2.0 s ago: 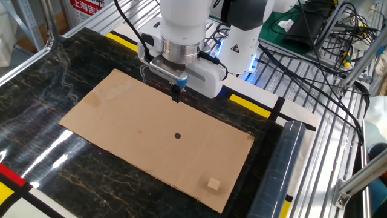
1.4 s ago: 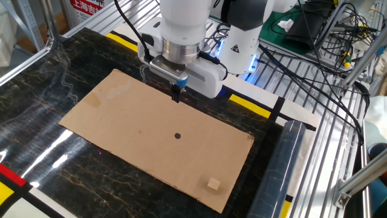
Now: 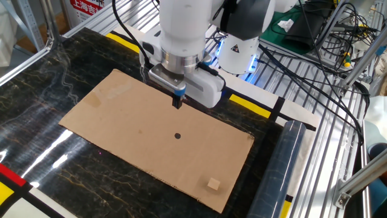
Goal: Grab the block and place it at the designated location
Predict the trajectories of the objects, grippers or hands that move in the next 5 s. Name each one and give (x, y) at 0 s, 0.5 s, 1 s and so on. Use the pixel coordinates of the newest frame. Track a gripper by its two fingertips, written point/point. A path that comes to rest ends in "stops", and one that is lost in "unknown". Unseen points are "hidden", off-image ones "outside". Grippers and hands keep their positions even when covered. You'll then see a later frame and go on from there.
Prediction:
gripper: (177, 107)/(178, 107) (176, 115)/(176, 115) (174, 125)/(174, 125) (175, 132)/(175, 132) (181, 134)/(181, 134) (193, 142)/(193, 142) (194, 145)/(194, 145) (194, 145)/(194, 145) (194, 145)/(194, 145) (195, 145)/(195, 145) (205, 158)/(205, 158)

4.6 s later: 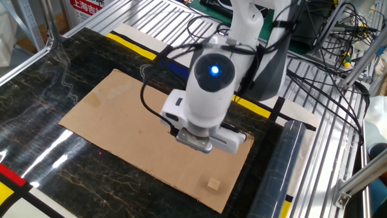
gripper: (195, 145)/(195, 145) (208, 161)/(208, 161) (215, 177)/(215, 177) (215, 185)/(215, 185) (218, 186)/(218, 186) (218, 185)/(218, 185) (218, 185)/(218, 185) (218, 185)/(218, 185) (204, 177)/(231, 190) (197, 178)/(224, 191) (200, 174)/(226, 188)

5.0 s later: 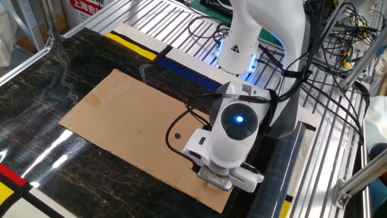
gripper: (200, 174)/(226, 188) (200, 176)/(225, 189) (199, 178)/(225, 191) (199, 179)/(224, 192) (199, 179)/(224, 191) (199, 179)/(224, 191) (199, 179)/(224, 191) (199, 179)/(224, 191) (208, 183)/(215, 187) (209, 179)/(217, 182) (207, 165)/(215, 169)

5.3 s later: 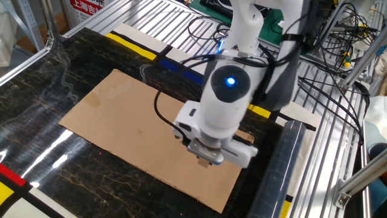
small wooden block: (204, 161) (199, 151) (190, 143) (186, 140) (185, 140) (186, 141) (186, 139) (180, 129) (176, 124) (174, 121) (180, 127)
gripper: (202, 158)/(210, 162) (196, 148)/(203, 151) (187, 139)/(195, 142) (183, 138)/(191, 141) (184, 138)/(191, 141) (184, 138)/(191, 142) (184, 137)/(191, 141) (179, 127)/(186, 130) (171, 118)/(178, 121) (174, 119)/(181, 122) (183, 127)/(189, 131)

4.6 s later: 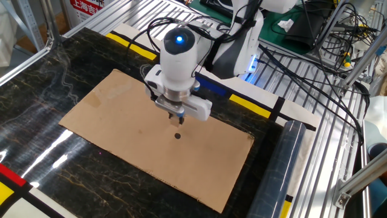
small wooden block: (175, 121) (181, 128) (181, 133) (177, 134) stops
gripper: (176, 120)/(182, 123) (183, 129)/(190, 132) (180, 130)/(186, 134) (176, 131)/(182, 135) stops

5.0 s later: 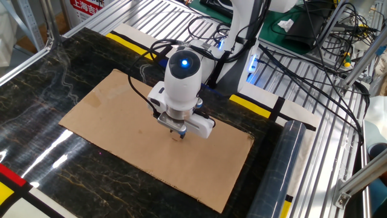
gripper: (175, 132)/(181, 136) (175, 132)/(181, 136) (175, 132)/(181, 136) (175, 132)/(181, 136) (175, 132)/(181, 136) (175, 132)/(181, 136) (175, 132)/(181, 136) (168, 125)/(190, 137) (169, 117)/(192, 129) (167, 105)/(192, 117) (167, 104)/(192, 116)

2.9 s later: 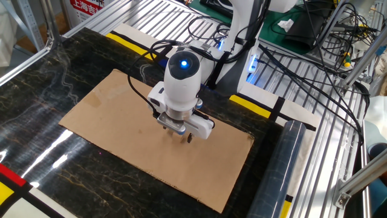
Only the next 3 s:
gripper: (175, 132)/(181, 136) (168, 127)/(190, 139) (169, 119)/(192, 132) (168, 108)/(192, 120) (167, 104)/(192, 116) stops

